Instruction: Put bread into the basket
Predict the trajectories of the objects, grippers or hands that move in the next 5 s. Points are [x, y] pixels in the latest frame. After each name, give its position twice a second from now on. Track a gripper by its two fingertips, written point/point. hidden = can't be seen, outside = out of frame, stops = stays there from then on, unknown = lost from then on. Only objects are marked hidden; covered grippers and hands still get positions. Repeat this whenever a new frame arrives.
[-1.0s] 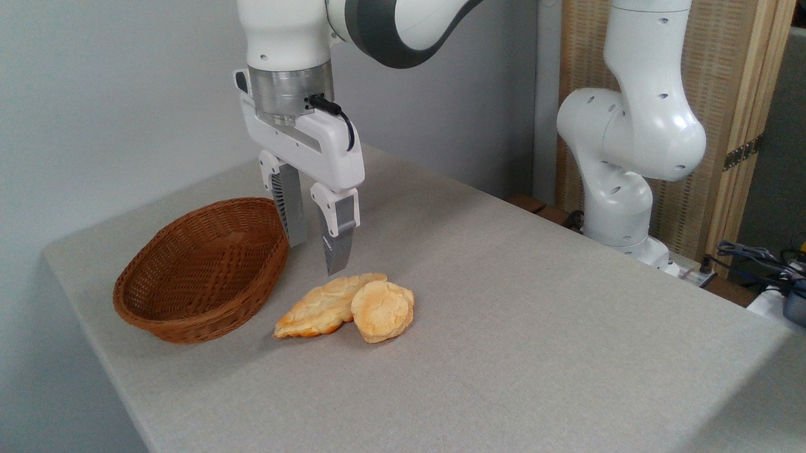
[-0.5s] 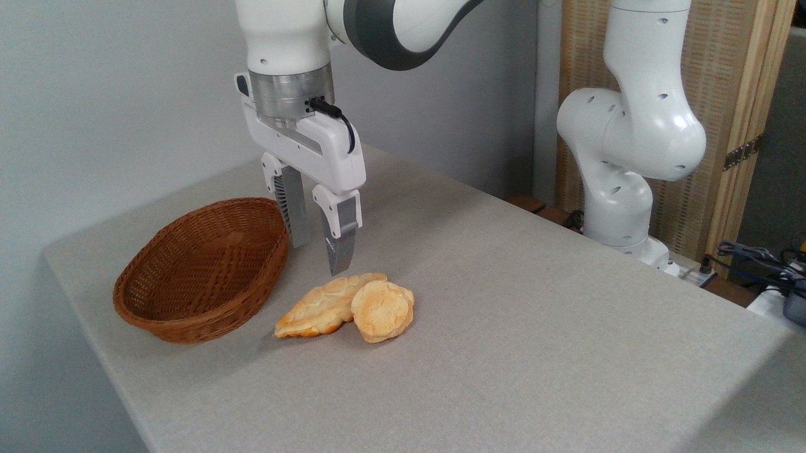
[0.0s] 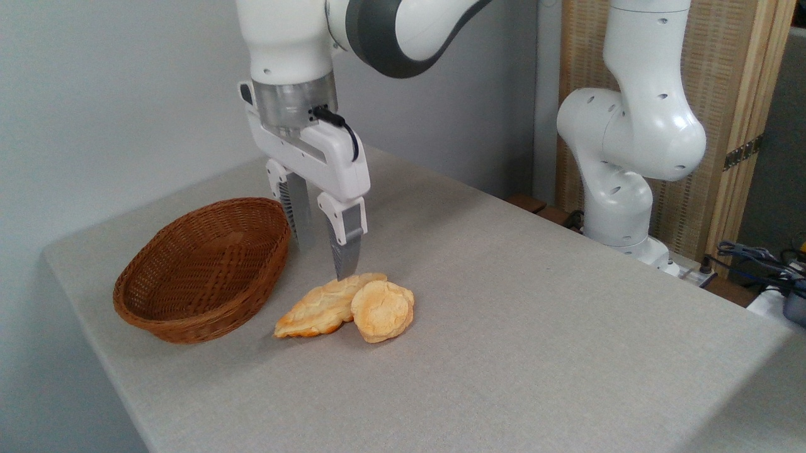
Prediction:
round bread roll: [383, 310] [383, 310] [383, 309] [381, 308] [373, 302] [350, 287] [284, 253] [227, 248] [215, 261] [216, 267] [218, 274]
robot gripper: [306, 249]/[345, 278] [341, 292]/[385, 321] [349, 306]/[392, 335] [349, 306]/[390, 333] [344, 302]/[377, 323] [324, 287]/[348, 304] [259, 250]/[280, 266] [203, 244]/[224, 260] [201, 256]/[227, 275] [219, 262]/[253, 286] [237, 268]/[278, 296]

